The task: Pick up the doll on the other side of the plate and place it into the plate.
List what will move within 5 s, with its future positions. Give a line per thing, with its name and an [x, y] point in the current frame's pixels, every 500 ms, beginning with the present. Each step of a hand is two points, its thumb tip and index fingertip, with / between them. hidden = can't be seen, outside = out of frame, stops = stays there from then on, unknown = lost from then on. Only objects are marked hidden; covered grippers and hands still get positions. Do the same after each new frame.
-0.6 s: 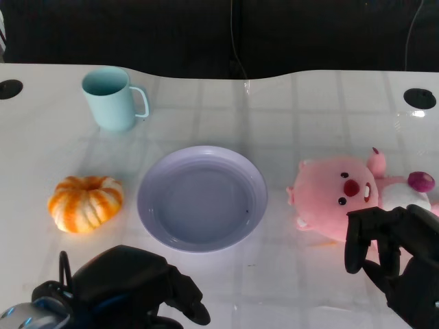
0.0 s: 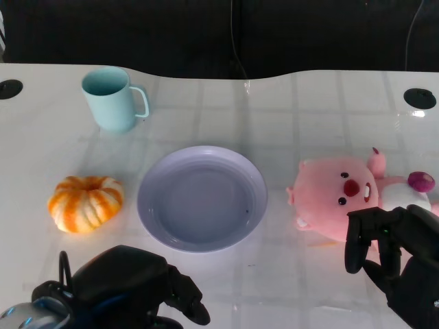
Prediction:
pink plush doll: [364, 200] [364, 200] [364, 200] [364, 200] [364, 200] [364, 195] [363, 181] [361, 176] [355, 158] [314, 136] [237, 134]
left robot hand: [180, 327]/[206, 321] [180, 327]/[206, 322] [180, 328]/[207, 322] [180, 328]/[207, 322] [179, 328]/[207, 324] [178, 328]/[208, 327] [180, 328]/[210, 328] [182, 328]/[213, 328] [181, 328]/[213, 328] [185, 328]/[217, 328] [193, 328]/[225, 328]
right robot hand: [364, 263]/[352, 270] [358, 251]/[339, 246] [357, 238]/[335, 215] [377, 223]/[363, 165] [387, 228]/[379, 162] [383, 212]/[378, 172] [379, 193]/[374, 166] [379, 191]/[373, 158] [371, 169]/[364, 136] [332, 144]/[321, 107] [260, 140]/[245, 101]

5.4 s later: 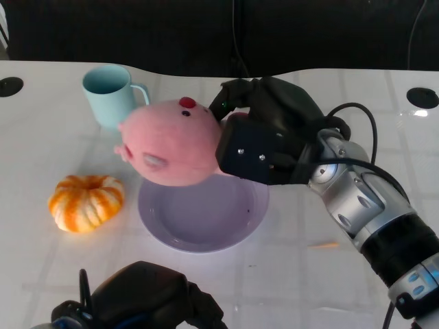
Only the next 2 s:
pink plush doll: [204, 143] [209, 181] stops
left robot hand: [195, 328]/[227, 328] [194, 328]/[226, 328] [190, 328]/[219, 327] [185, 328]/[213, 324] [182, 327]/[208, 322]
right robot hand: [226, 147]/[212, 115] [230, 150]/[213, 121] [278, 185]/[256, 166] [326, 220]/[299, 211] [364, 247]/[334, 247]

